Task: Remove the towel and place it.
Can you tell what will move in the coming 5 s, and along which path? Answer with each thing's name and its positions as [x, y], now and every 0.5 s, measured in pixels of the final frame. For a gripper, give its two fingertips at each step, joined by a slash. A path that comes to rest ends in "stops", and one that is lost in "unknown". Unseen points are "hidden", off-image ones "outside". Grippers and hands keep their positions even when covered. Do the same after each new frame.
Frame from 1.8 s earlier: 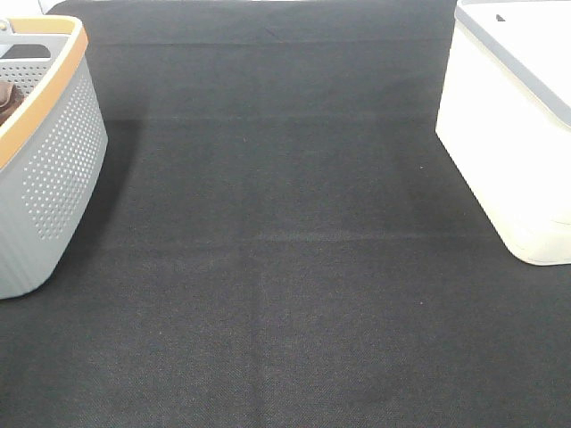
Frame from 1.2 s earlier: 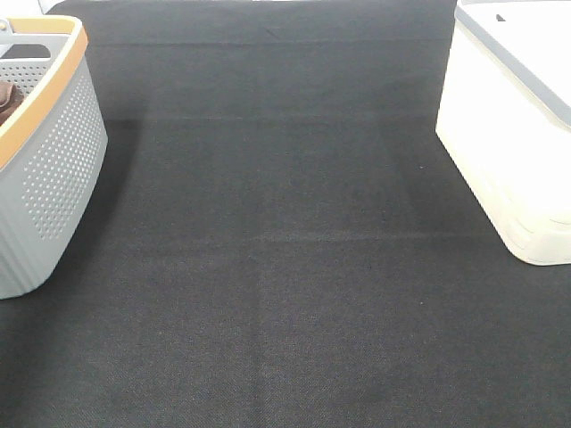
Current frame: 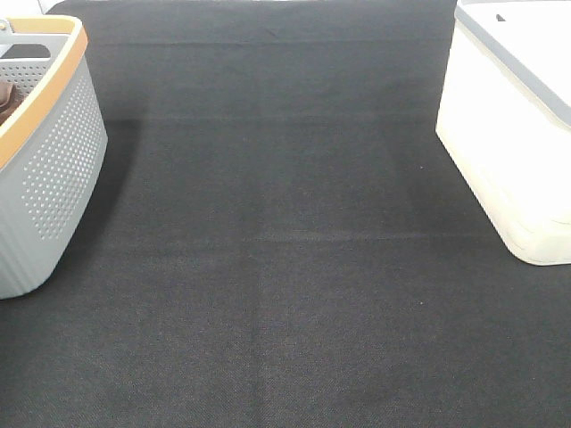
brown towel: hidden hidden hidden hidden hidden hidden hidden [11, 69] [10, 65] [49, 53] [177, 58]

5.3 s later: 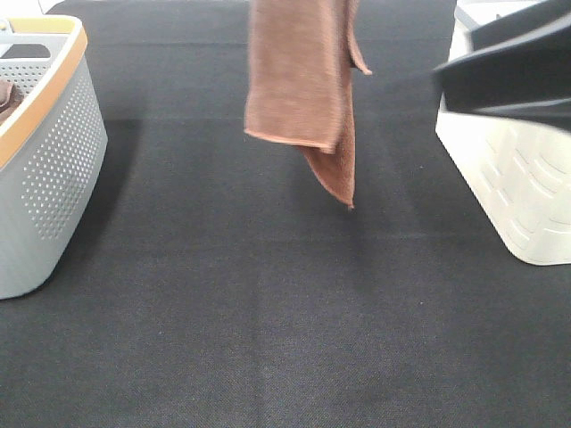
brown towel: [305, 82] [332, 92] [353, 96] [351, 97] [345, 112] [310, 110] [289, 86] [288, 75] [283, 114] [286, 158] [285, 200]
left gripper: outside outside outside outside outside outside outside outside [152, 87]/[158, 87] [145, 169]/[153, 170] [143, 243]/[150, 244]
right gripper: [439, 89]/[471, 41] [353, 123]/[392, 83] [347, 116]/[393, 89] [350, 129]/[357, 123] [393, 144]/[398, 137] [469, 46]/[472, 39] outside outside [387, 88]/[393, 88] [394, 158]/[401, 158] [404, 235]/[412, 235]

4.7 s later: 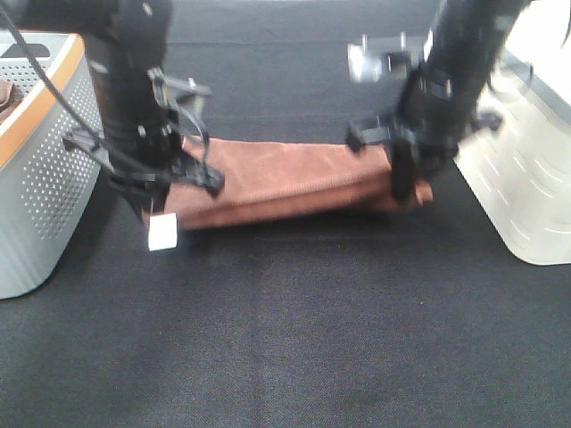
brown towel: [284, 182] [285, 217] [279, 250] stops
left gripper: [145, 220]/[152, 221] [142, 263]/[149, 265] [116, 286]/[172, 309] [82, 199]/[155, 231] outside outside outside outside outside outside outside
right gripper: [399, 198]/[406, 198] [409, 267]/[417, 267] [410, 299]/[471, 282] [424, 246]/[503, 228] outside outside outside outside outside outside outside

